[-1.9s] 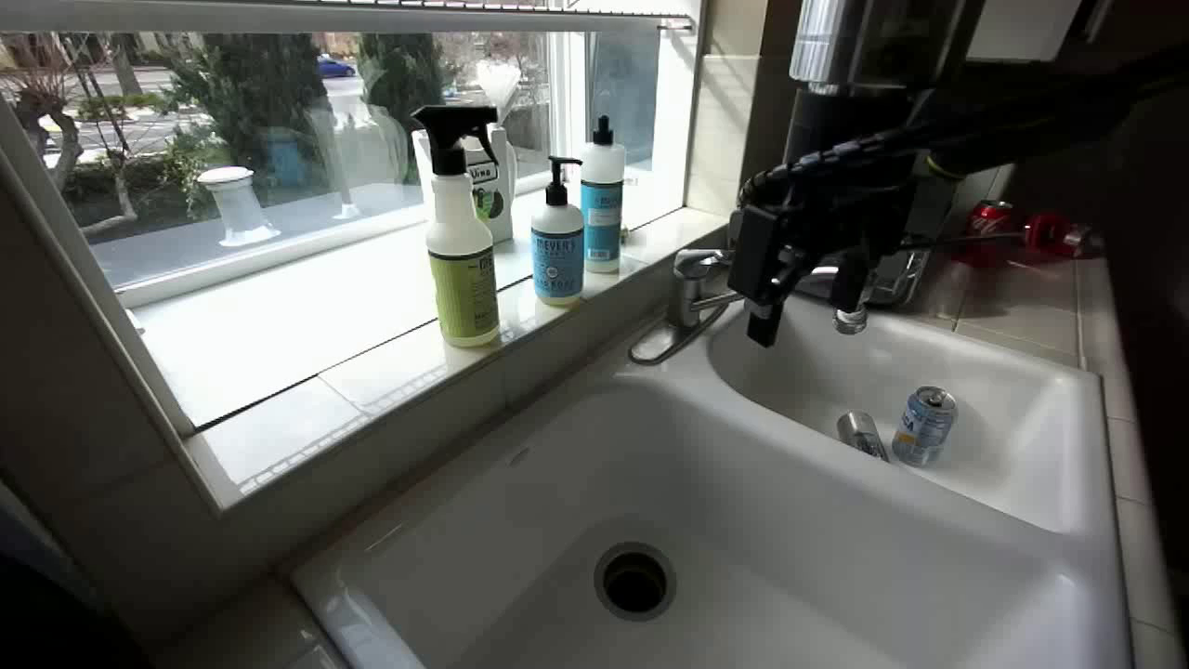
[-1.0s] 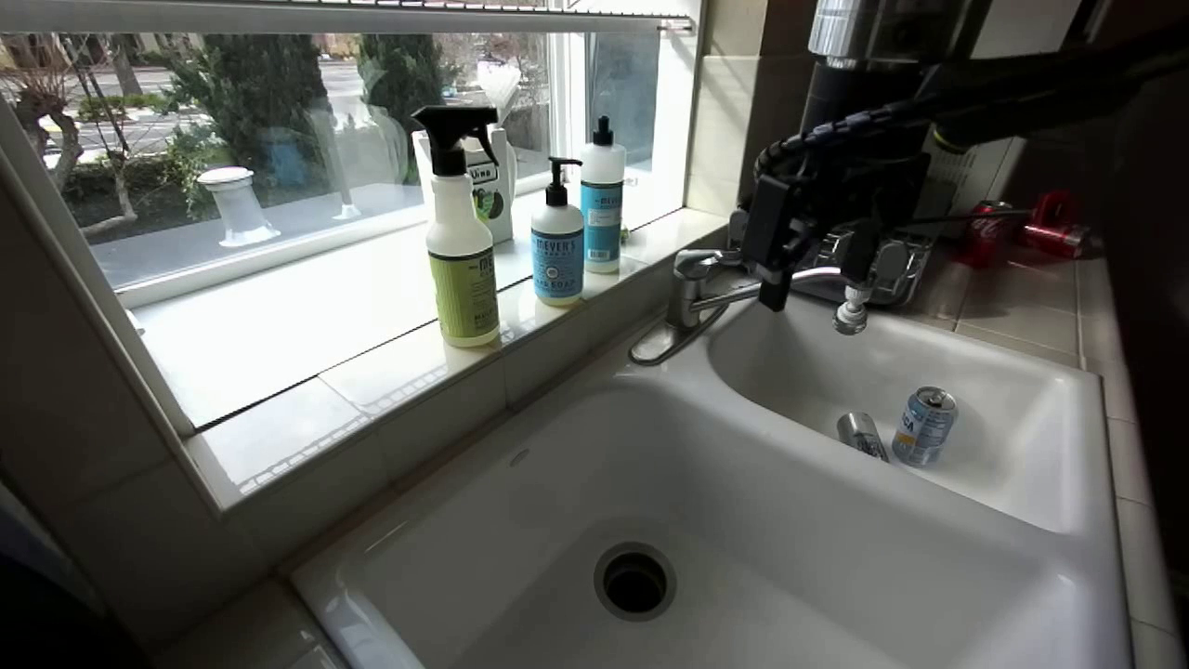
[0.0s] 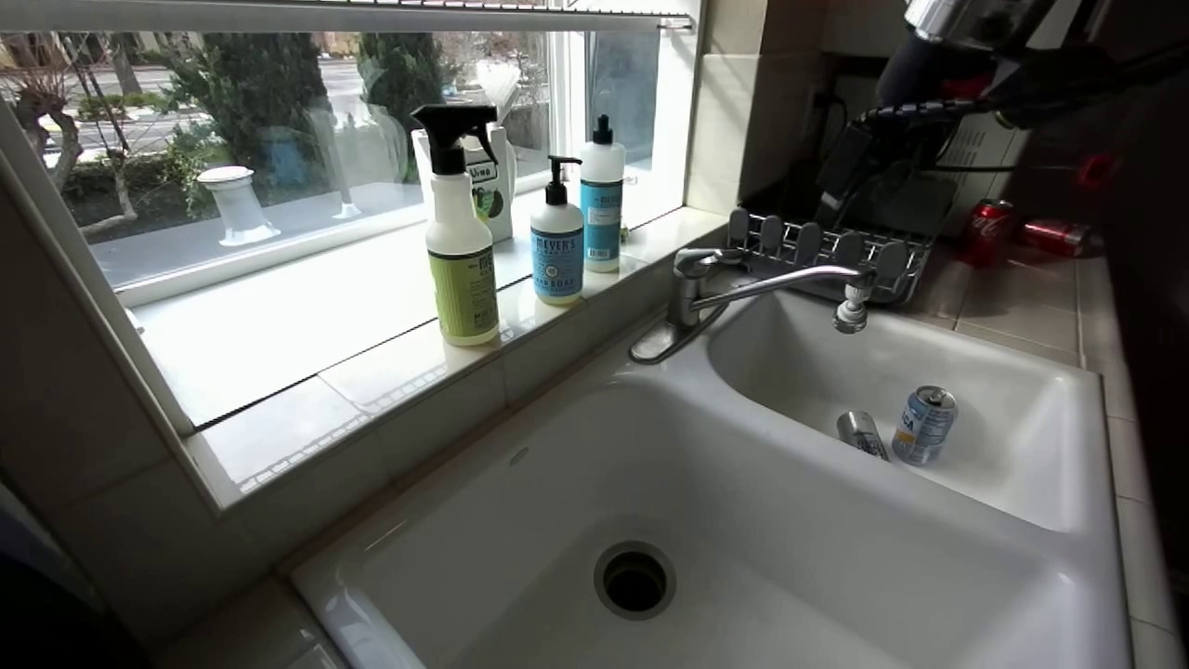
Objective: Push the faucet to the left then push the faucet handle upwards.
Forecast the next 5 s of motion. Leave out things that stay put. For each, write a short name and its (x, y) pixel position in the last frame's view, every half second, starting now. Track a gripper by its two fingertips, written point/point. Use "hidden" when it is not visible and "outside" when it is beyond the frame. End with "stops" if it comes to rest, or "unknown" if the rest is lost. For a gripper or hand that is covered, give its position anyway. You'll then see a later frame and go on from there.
chrome faucet spout: (788, 290) (788, 290) (788, 291) (782, 294) (766, 299) (746, 304) (727, 308) stops
black robot gripper: (819, 227)/(894, 219) (814, 276)/(884, 260) (808, 307)/(877, 286) (797, 312)/(865, 292) (765, 318)/(835, 296) (721, 317)/(793, 300) (685, 313)/(763, 304) (682, 288)/(762, 285) (689, 254)/(769, 258) (721, 238)/(786, 240) (761, 228)/(807, 225)

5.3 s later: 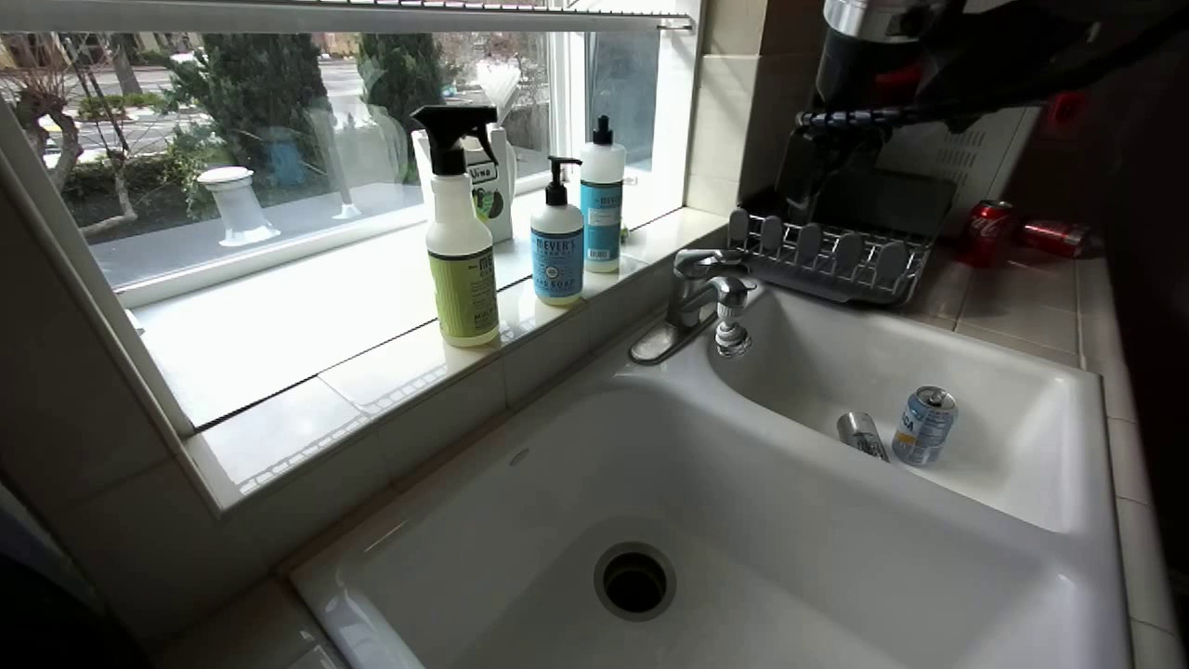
black robot gripper: (788, 221)/(821, 216) (771, 238)/(802, 230) (754, 255)/(783, 245) (742, 265)/(769, 254) (737, 264)/(764, 254) (732, 262)/(758, 253) (729, 255)/(755, 246) (727, 248)/(753, 239) (725, 241)/(751, 234) (724, 237)/(750, 229) (722, 232)/(748, 225)

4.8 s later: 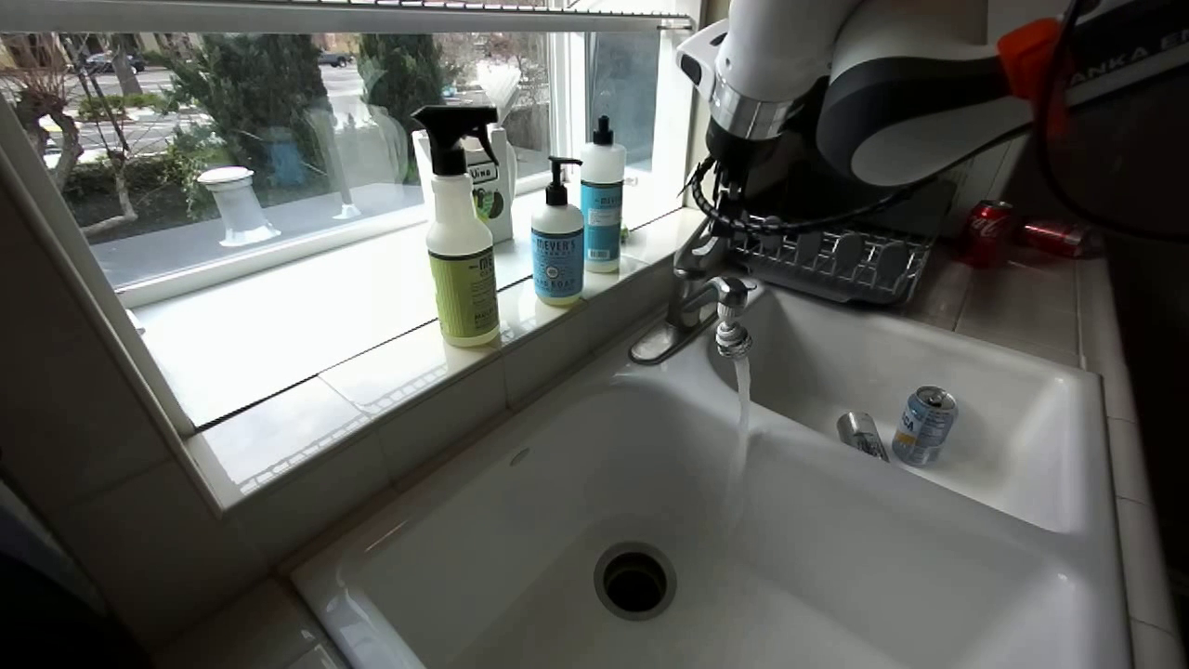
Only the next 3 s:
black robot gripper: (723, 234)/(749, 227) (721, 230)/(747, 221) (719, 225)/(745, 216) (723, 232)/(750, 221) (742, 243)/(772, 231) (768, 255)/(801, 242) (794, 268)/(830, 253)

